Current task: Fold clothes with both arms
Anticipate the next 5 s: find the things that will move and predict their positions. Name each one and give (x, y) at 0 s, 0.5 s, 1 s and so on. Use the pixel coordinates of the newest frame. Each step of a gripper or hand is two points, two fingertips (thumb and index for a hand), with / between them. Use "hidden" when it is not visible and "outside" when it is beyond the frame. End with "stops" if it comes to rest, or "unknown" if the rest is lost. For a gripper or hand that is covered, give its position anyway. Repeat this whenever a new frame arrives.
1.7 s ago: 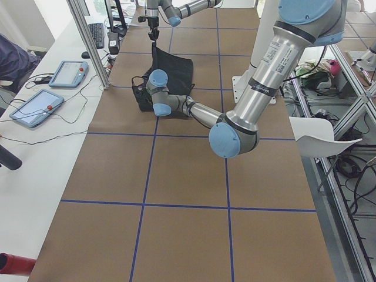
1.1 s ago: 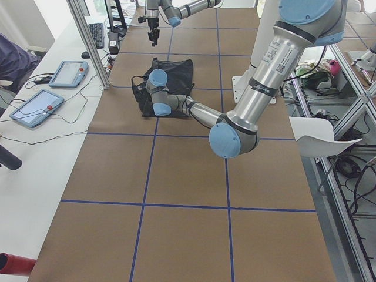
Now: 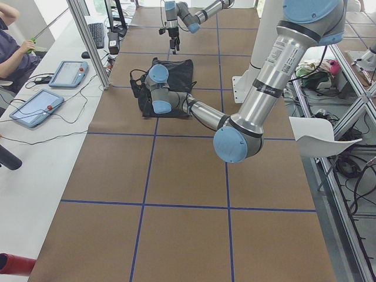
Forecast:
black garment: (167, 88) (167, 88) (167, 88) (168, 88) (168, 88) (171, 87) (183, 84) (195, 80) (198, 81) stops
hand on the left: (32, 42)/(35, 46) (31, 44)/(35, 49) (30, 47)/(35, 51) (28, 50)/(33, 55) (20, 57)/(24, 62) (14, 61)/(18, 66) stops
hand on the right: outside outside outside (17, 73)/(21, 75) (12, 74)/(16, 77) (10, 75)/(14, 78) stops
robot's left gripper: (148, 100)/(144, 85) (150, 99)/(145, 84) (151, 100)/(146, 85) (151, 102)/(146, 87) (151, 102)/(147, 87) (152, 103)/(148, 88) (155, 105)/(150, 90) (157, 108)/(152, 93) (166, 108)/(161, 94) (184, 114)/(180, 100) (190, 115)/(185, 102)
robot's right gripper: (175, 54)/(178, 50) (188, 60)/(190, 56) (189, 63)/(191, 59) (190, 64)/(191, 60) (191, 63)/(191, 62) (196, 60)/(196, 60) (217, 58)/(217, 57) (233, 59)/(233, 58) (228, 58)/(229, 57) (210, 52)/(213, 50) (205, 51)/(208, 49)

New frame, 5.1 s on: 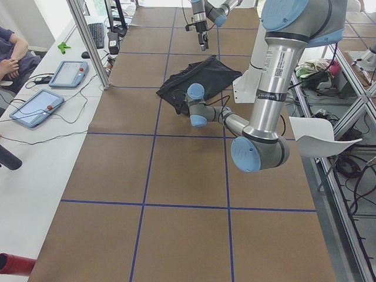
black garment: (199, 83) (199, 83) (199, 83) (198, 84) (196, 84) (193, 85) (189, 85) (179, 86) (177, 87) stops
robot's left gripper: (190, 115)/(185, 102) (190, 115)/(186, 103) (189, 114)/(186, 105) (189, 114)/(186, 106) (188, 106)/(188, 106) (175, 104)/(174, 103) (151, 102)/(151, 101) (139, 93)/(139, 92) (134, 91)/(134, 90) (136, 90)/(134, 81) (145, 102)/(144, 88)
robot's right gripper: (205, 50)/(208, 49) (204, 50)/(207, 48) (202, 49)/(206, 47) (202, 49)/(206, 47) (202, 48)/(205, 47) (201, 47)/(204, 46) (199, 47)/(202, 46) (196, 47)/(200, 46) (195, 47)/(199, 46) (193, 50)/(196, 49) (196, 60)/(196, 55)

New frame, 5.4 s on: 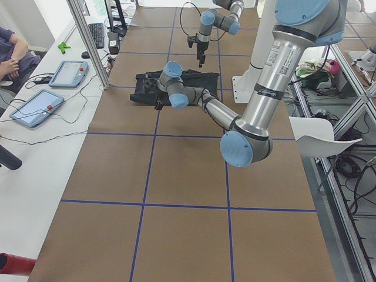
robot's right gripper: (201, 67)/(199, 59) (200, 76)/(197, 67) (200, 77)/(197, 69) (200, 78)/(198, 69) (199, 77)/(196, 68) (197, 73)/(194, 64) (196, 65)/(193, 56) (197, 66)/(194, 57) (199, 71)/(195, 62) stops

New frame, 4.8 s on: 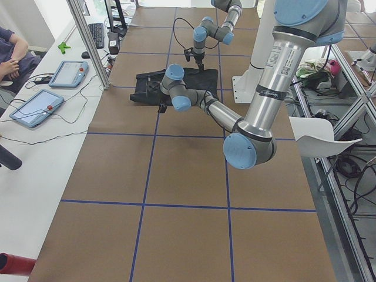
robot's left gripper: (159, 111)/(159, 98) (159, 110)/(159, 97) (159, 110)/(158, 96) (159, 108)/(159, 95) (159, 101)/(159, 87) (160, 95)/(160, 81) (160, 92)/(161, 77) stops
robot's right gripper: (201, 72)/(198, 63) (200, 70)/(197, 61) (197, 64)/(194, 55) (191, 63)/(188, 55) (182, 71)/(180, 62) (177, 73)/(174, 64) (172, 72)/(169, 63) (165, 64)/(163, 55) (166, 66)/(163, 58) (174, 71)/(171, 63) (181, 74)/(177, 66)

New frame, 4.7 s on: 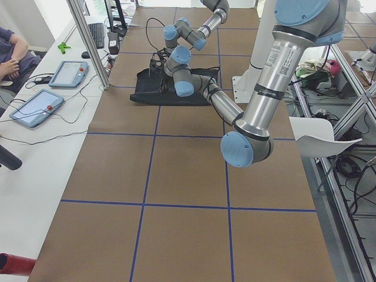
robot's right gripper: (178, 73)/(174, 65) (181, 74)/(177, 65) (182, 73)/(178, 65) (178, 67)/(174, 59) (172, 61)/(169, 53) (169, 65)/(165, 58) (167, 73)/(164, 65) (169, 75)/(165, 67) (167, 72)/(163, 64) (159, 63)/(156, 55) (156, 59)/(153, 52)

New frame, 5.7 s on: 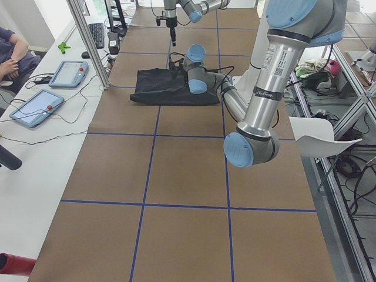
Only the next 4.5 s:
hand on the left: (13, 61)/(18, 66) (14, 61)/(19, 66) (14, 61)/(19, 66) outside outside outside (9, 76)/(11, 82) stops
hand on the right: (9, 76)/(13, 78) (9, 76)/(13, 79) (9, 77)/(13, 79) (5, 80)/(8, 83) (1, 84)/(3, 88) stops
robot's left gripper: (185, 85)/(182, 70) (200, 97)/(195, 83) (207, 103)/(202, 90) (212, 103)/(206, 91) (215, 104)/(209, 92) (217, 104)/(212, 94) (217, 104)/(213, 95) (217, 103)/(213, 94) (215, 97)/(214, 96) (215, 91)/(215, 91)
robot's right gripper: (175, 46)/(174, 41) (189, 42)/(188, 37) (195, 50)/(193, 45) (199, 51)/(197, 47) (200, 51)/(199, 48) (200, 51)/(199, 48) (200, 51)/(199, 48) (200, 51)/(199, 48) (201, 52)/(200, 48) (205, 58)/(206, 55)

